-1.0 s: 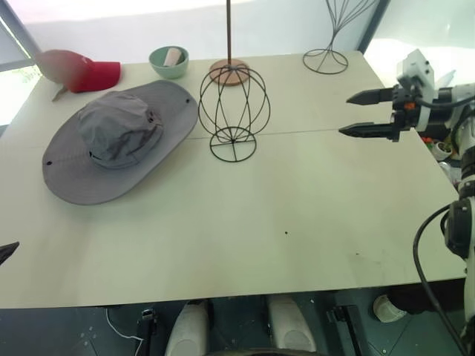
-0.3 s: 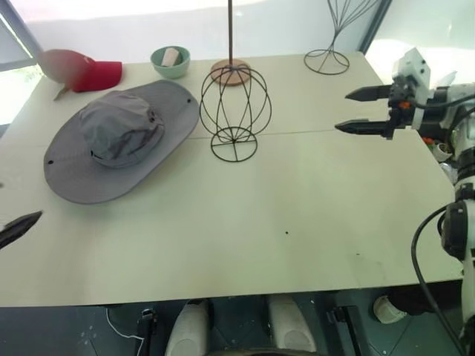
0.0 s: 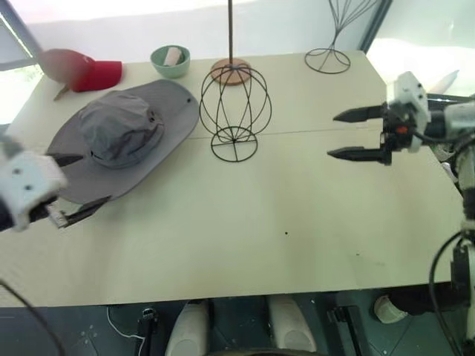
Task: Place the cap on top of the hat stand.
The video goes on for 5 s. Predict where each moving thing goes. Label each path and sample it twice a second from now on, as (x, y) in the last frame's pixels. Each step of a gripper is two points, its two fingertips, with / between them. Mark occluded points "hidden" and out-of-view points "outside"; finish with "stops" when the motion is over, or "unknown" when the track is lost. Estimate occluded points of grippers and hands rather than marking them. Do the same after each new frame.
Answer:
gray wide-brim hat: (121, 140) (128, 139) (122, 138) (111, 119) (157, 57) (208, 76) (259, 94) (258, 102) (255, 108) (249, 107) (243, 108)
left gripper: (84, 156)/(112, 197) (123, 151)/(142, 181) (140, 150)/(147, 163) (134, 122)/(139, 126) (147, 49)/(152, 52) (193, 88)/(194, 91) (238, 127)/(237, 131) (233, 142)/(230, 146) (232, 145)/(226, 151) (193, 121)/(194, 156) (141, 121)/(160, 162)
right gripper: (332, 119)/(327, 154) (321, 141)/(315, 185) (326, 132)/(317, 176) (337, 124)/(325, 166) (354, 115)/(338, 156) (378, 116)/(357, 154) (402, 117)/(377, 152) (405, 116)/(378, 148) (402, 114)/(374, 147) (369, 118)/(349, 158) (324, 103)/(313, 152)

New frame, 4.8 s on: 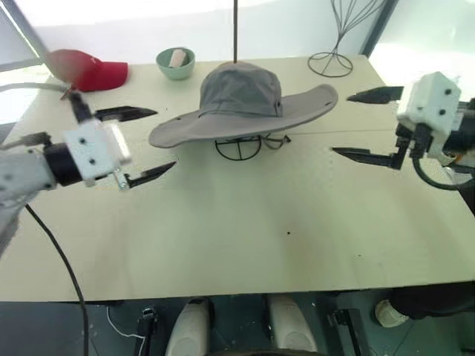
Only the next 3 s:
gray wide-brim hat: (243, 108) (244, 108) (243, 114) (245, 118) (244, 119) stops
left gripper: (158, 112)/(177, 162) (117, 133)/(136, 162) (117, 122)/(136, 150) (117, 113)/(137, 140) (110, 118)/(130, 145) (103, 124)/(123, 149) (99, 128)/(120, 152)
right gripper: (346, 99)/(331, 149) (290, 108)/(286, 156) (280, 136)/(280, 161) (275, 157)/(278, 163) (325, 138)/(322, 153) (374, 120)/(365, 143) (404, 108)/(391, 137)

